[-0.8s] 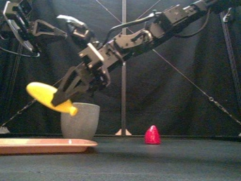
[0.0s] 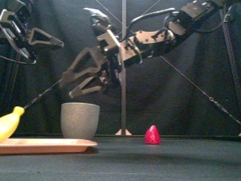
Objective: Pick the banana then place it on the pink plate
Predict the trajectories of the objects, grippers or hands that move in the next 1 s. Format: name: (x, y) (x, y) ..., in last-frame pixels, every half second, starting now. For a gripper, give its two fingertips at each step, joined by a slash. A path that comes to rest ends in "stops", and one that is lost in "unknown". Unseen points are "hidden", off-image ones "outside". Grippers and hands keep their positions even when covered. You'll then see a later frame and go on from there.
left gripper: (63, 44)/(63, 46) (63, 46)/(62, 48) (61, 50)/(61, 52)
right gripper: (60, 85)/(70, 96) (124, 54)/(126, 68) (147, 40)/(146, 55)

